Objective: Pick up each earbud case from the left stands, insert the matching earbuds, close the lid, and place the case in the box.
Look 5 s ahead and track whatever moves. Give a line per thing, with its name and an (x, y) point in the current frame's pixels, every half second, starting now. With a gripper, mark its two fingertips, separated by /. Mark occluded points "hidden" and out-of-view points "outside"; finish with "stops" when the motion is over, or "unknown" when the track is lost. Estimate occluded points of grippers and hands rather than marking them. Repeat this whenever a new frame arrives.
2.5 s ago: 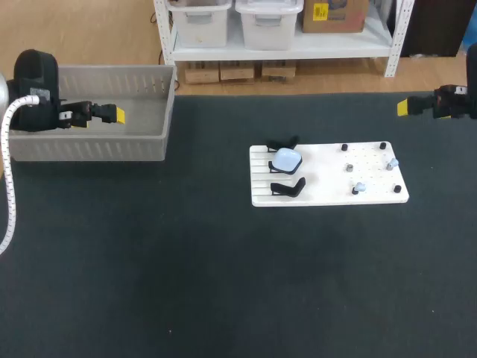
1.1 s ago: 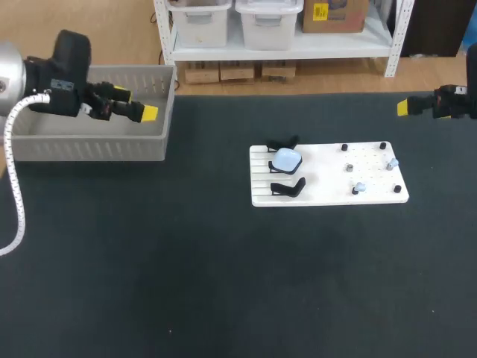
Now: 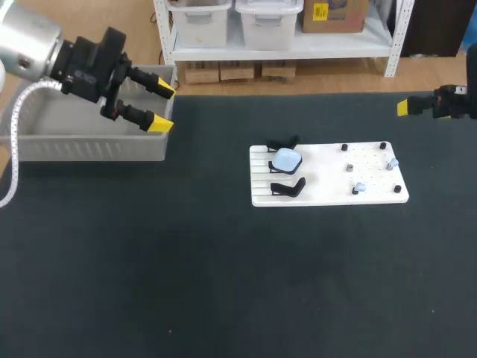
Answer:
robot's left gripper: (172, 95)/(170, 125) (194, 102)/(191, 131) (221, 114)/(219, 143) (241, 134)/(242, 164) (248, 141)/(249, 172) (260, 144)/(259, 163) (270, 150)/(268, 167) (271, 153)/(270, 169) (275, 152)/(274, 166) (279, 153)/(276, 168) (279, 155)/(278, 168)

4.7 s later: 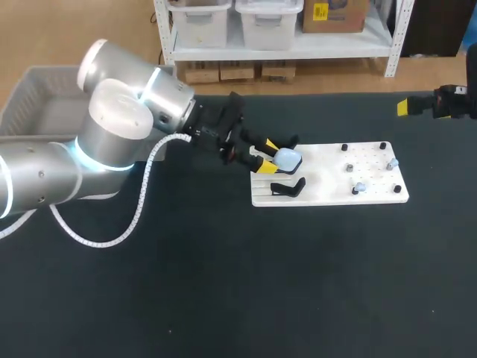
light blue earbud case: (286, 160) (287, 160) (287, 160) (287, 160) (288, 156) (287, 135) (287, 125) (288, 128) stops
robot's left gripper: (278, 154)/(275, 169) (281, 155)/(279, 169) (283, 156)/(282, 168) (286, 158)/(285, 169) (287, 157)/(286, 165) (285, 130)/(283, 139) (290, 120)/(289, 129) (289, 126)/(288, 135) stops
robot's right gripper: (400, 111)/(433, 114) (400, 111)/(433, 114) (400, 111)/(433, 114) (400, 111)/(433, 114) (400, 111)/(433, 114) (400, 111)/(433, 114) (400, 111)/(433, 114) (400, 111)/(433, 114) (378, 122)/(410, 118) (330, 141)/(360, 133) (299, 145)/(329, 136)

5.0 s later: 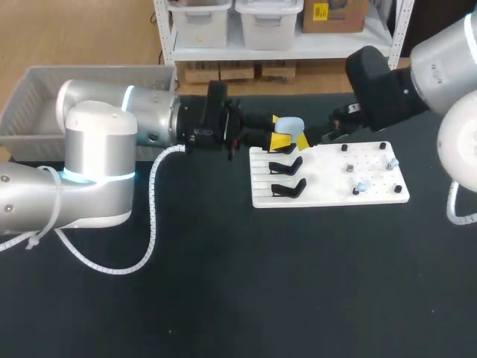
robot's right gripper: (299, 145)/(329, 136) (289, 145)/(318, 137) (287, 142)/(316, 136) (289, 139)/(319, 133) (291, 136)/(321, 132) (294, 125)/(325, 120) (318, 110)/(348, 94) (371, 135)/(405, 112) (384, 157)/(420, 133) (383, 171)/(419, 152) (382, 170)/(410, 158)

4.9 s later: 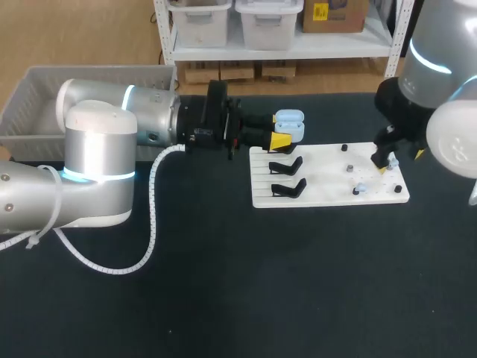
light blue earbud: (394, 163) (394, 163) (394, 163) (394, 163) (394, 163) (394, 163) hidden hidden hidden (357, 142) (357, 142)
robot's right gripper: (381, 171)/(412, 157) (386, 169)/(403, 161) (385, 168)/(400, 161) (385, 167)/(399, 160) (387, 167)/(400, 161) (391, 168)/(400, 163) (390, 168)/(399, 164) (390, 165)/(397, 162) (382, 158)/(390, 154) (353, 146)/(363, 144) (353, 146)/(363, 144)

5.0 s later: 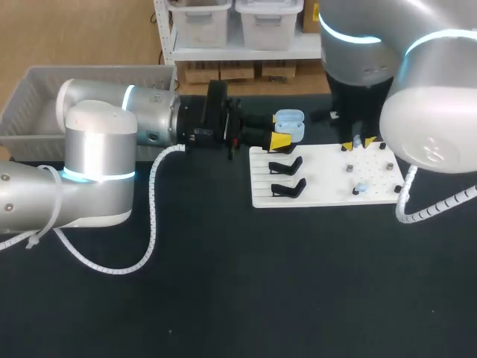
light blue earbud: (357, 142) (318, 129) (310, 127) (307, 131) (305, 133) hidden (287, 129) (288, 129) (291, 131) (293, 132) (295, 133)
robot's left gripper: (291, 128)/(290, 137) (291, 130)/(290, 139) (291, 137)/(290, 147) stops
robot's right gripper: (353, 146)/(363, 144) (315, 131)/(325, 132) (308, 132)/(318, 134) (304, 134)/(314, 135) (301, 133)/(310, 136) (290, 127)/(298, 131) (288, 128)/(295, 131) (290, 128)/(298, 131) (292, 130)/(300, 133) (293, 133)/(301, 137) (287, 119)/(316, 129)

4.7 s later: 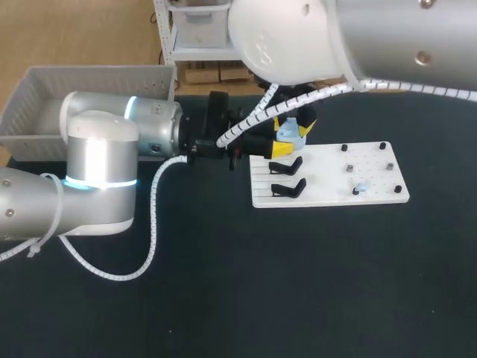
robot's right gripper: (285, 126)/(304, 135) (309, 128)/(334, 136) (352, 135)/(381, 142) (365, 162)/(396, 166) (363, 180)/(390, 182) (358, 186)/(379, 188) (355, 188)/(375, 191) (356, 189)/(372, 192) (355, 190)/(369, 192) stops

